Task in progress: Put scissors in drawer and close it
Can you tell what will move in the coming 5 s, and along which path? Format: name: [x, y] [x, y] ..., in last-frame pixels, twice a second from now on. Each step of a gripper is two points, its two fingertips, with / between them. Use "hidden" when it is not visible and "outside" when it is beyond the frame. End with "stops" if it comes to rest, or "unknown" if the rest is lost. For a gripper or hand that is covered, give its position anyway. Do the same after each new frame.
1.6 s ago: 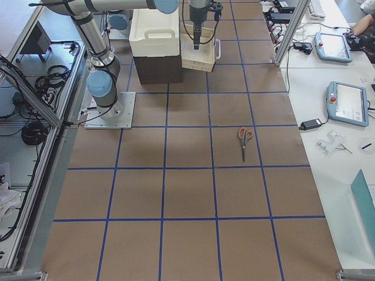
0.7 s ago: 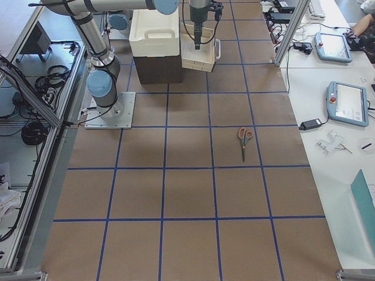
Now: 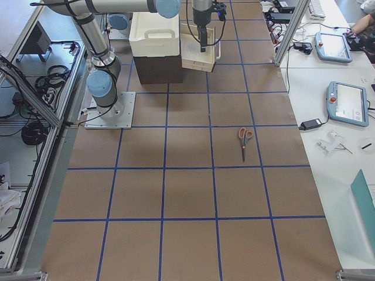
left gripper: [203, 52]/[202, 42] [214, 64]/[207, 53] [226, 76]/[212, 65] [237, 101]/[219, 94] [243, 116]/[224, 112] [247, 129]/[228, 126] [251, 141]/[232, 140] [252, 143]/[233, 142] [253, 145]/[234, 145] [253, 145]/[236, 145] [251, 145]/[239, 145]

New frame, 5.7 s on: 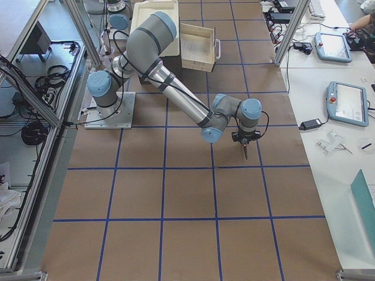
orange-handled scissors: [246, 140] [248, 122] [239, 89] [229, 55] [219, 43] [210, 32] [204, 34] [202, 38] [201, 42] [200, 46] [200, 46]
left gripper: [248, 143]/[242, 143] [251, 125]/[245, 125] [242, 93]/[237, 92] [232, 60]/[227, 59] [222, 47]/[217, 46] [213, 36]/[208, 35] [207, 37]/[202, 37] [207, 38]/[199, 37] [209, 38]/[197, 37] [212, 38]/[196, 36] [222, 46]/[211, 38]

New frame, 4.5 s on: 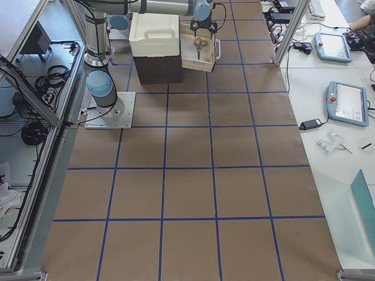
orange-handled scissors: [200, 46] [200, 46] [200, 46] [200, 46] [200, 46] [200, 46] [200, 46] [200, 46] [198, 45] [197, 44] [192, 44]
wooden drawer with white handle: [199, 48] [199, 48] [199, 48] [199, 48] [199, 48] [199, 48] [199, 48] [199, 48] [197, 47] [195, 47] [190, 46]
left gripper: [212, 38]/[195, 36] [221, 46]/[211, 38] [222, 52]/[218, 42] [213, 49]/[211, 39] [205, 45]/[204, 36] [200, 43]/[200, 34] [202, 43]/[202, 34] [204, 43]/[203, 34] [204, 44]/[204, 35] [204, 46]/[204, 37] [204, 48]/[204, 38]
right gripper: outside outside outside outside outside [229, 48]/[227, 42] [227, 54]/[226, 47] [226, 60]/[225, 53] [222, 60]/[222, 53] [219, 59]/[219, 52] [213, 56]/[213, 50]

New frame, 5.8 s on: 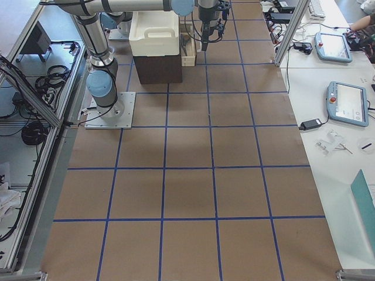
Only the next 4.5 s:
wooden drawer with white handle: [180, 45] [173, 45] [169, 44] stops
right gripper: [203, 52]/[203, 46] [196, 50]/[196, 44] [191, 48]/[191, 42] outside outside outside outside outside outside outside

